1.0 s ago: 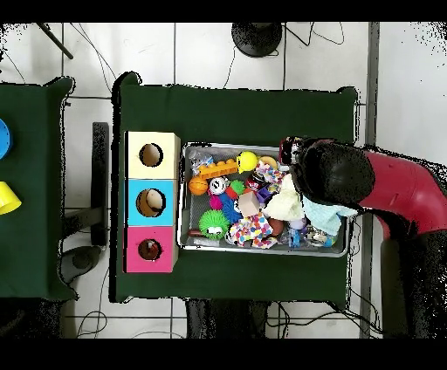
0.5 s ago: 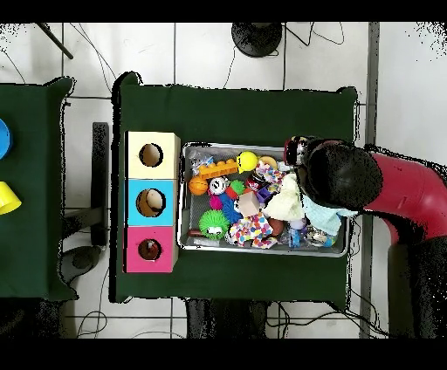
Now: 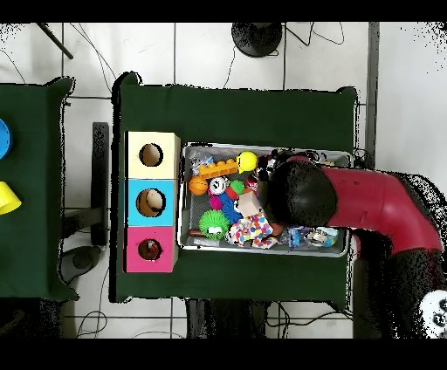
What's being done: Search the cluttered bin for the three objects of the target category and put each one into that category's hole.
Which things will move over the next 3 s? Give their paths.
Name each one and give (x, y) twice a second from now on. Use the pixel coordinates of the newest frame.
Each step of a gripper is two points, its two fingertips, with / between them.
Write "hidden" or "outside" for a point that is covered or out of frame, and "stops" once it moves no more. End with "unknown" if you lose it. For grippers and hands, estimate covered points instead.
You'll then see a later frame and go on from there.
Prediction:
gripper: (286, 156)/(286, 156) (260, 166)/(260, 166) (251, 177)/(251, 177) (227, 184)/(227, 184) (209, 188)/(209, 188) (197, 197)/(197, 197) (178, 201)/(178, 201)

